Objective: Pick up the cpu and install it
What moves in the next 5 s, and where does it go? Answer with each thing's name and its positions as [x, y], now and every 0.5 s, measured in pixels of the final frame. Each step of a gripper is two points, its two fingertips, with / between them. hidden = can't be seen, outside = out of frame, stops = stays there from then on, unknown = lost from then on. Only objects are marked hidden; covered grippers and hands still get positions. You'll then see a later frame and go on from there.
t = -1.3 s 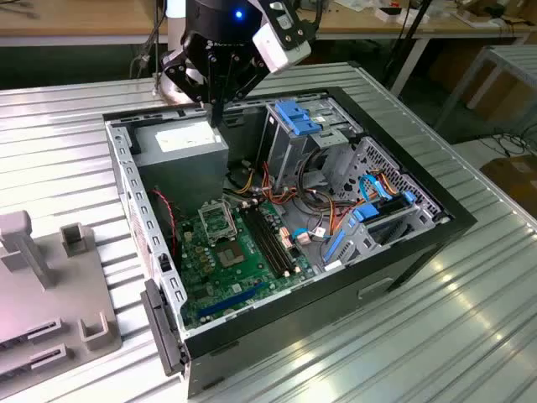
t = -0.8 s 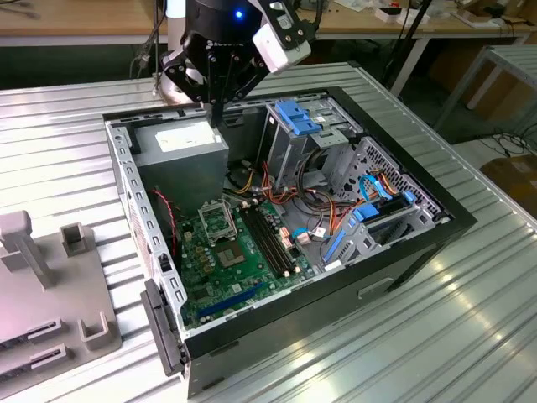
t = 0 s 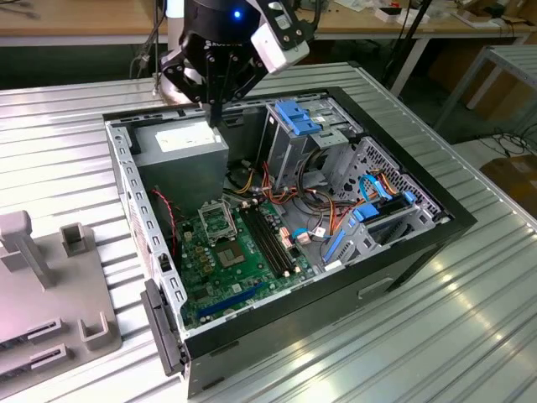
gripper: [213, 123]/[213, 123] [212, 123]/[212, 123] [211, 123]/[211, 123] [210, 123]/[209, 123] [208, 124]/[208, 124] [206, 124]/[206, 124] [204, 124]/[204, 124] [203, 124]/[202, 124] [201, 125]/[201, 125] stops

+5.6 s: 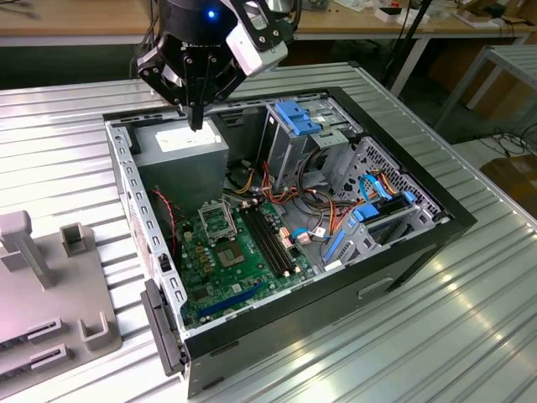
gripper: [195, 126]/[195, 126] [193, 126]/[192, 126] [191, 126]/[190, 126] [188, 127]/[188, 127] [186, 127]/[186, 127] [184, 127]/[184, 127] [182, 128]/[181, 128] [179, 128]/[178, 128] [176, 128]/[176, 128] stops

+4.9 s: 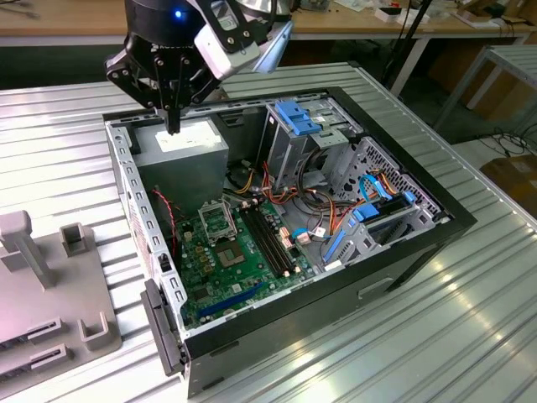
gripper: [173, 129]/[172, 129] [170, 129]/[170, 129] [168, 130]/[167, 130] [166, 130]/[165, 130] [163, 130]/[162, 131] [161, 131]/[160, 131] [158, 131]/[158, 131] [155, 132]/[154, 132] [150, 132]/[150, 132] [147, 133]/[146, 133] [144, 133]/[144, 133]

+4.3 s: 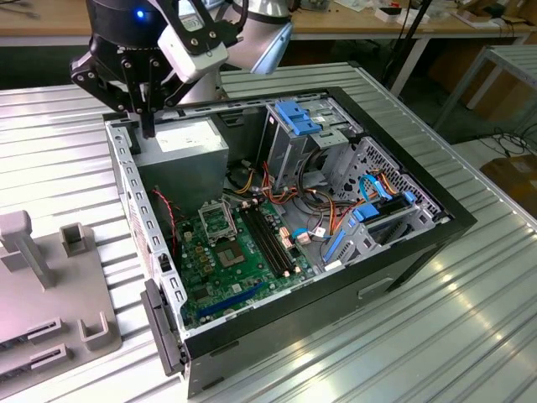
gripper: [148, 133]/[148, 133] [145, 133]/[145, 133] [142, 134]/[141, 134] [139, 134]/[138, 134] [136, 135]/[135, 135] [132, 135]/[132, 135] [129, 136]/[128, 136] [126, 136]/[126, 136] [123, 137]/[122, 137] [119, 137]/[118, 137] [115, 138]/[115, 138]

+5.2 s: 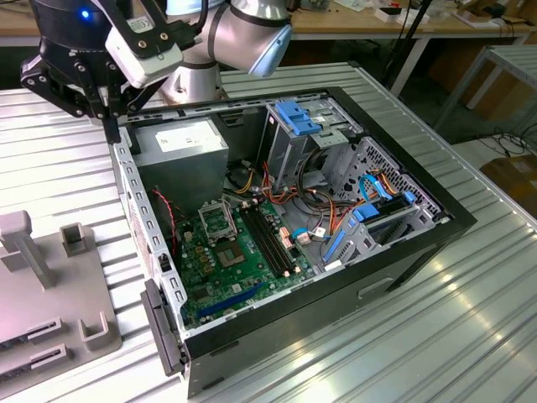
gripper: [114, 138]/[113, 138] [111, 139]/[110, 139] [109, 139]/[109, 139] [108, 139]/[108, 139] [106, 139]/[106, 139] [103, 140]/[102, 140] [100, 140]/[99, 140] [96, 141]/[96, 141] [93, 141]/[93, 141] [90, 142]/[90, 142] [87, 142]/[86, 142]

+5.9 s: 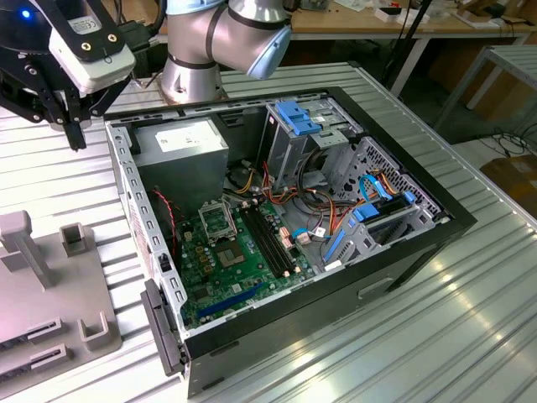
gripper: [80, 143]/[79, 143] [76, 144]/[76, 144] [75, 144]/[74, 144] [73, 144]/[72, 144] [71, 145]/[71, 145] [71, 145]/[70, 145] [71, 145]/[70, 145] [64, 146]/[63, 146] [57, 147]/[56, 147] [46, 149]/[45, 149] [39, 150]/[38, 150]

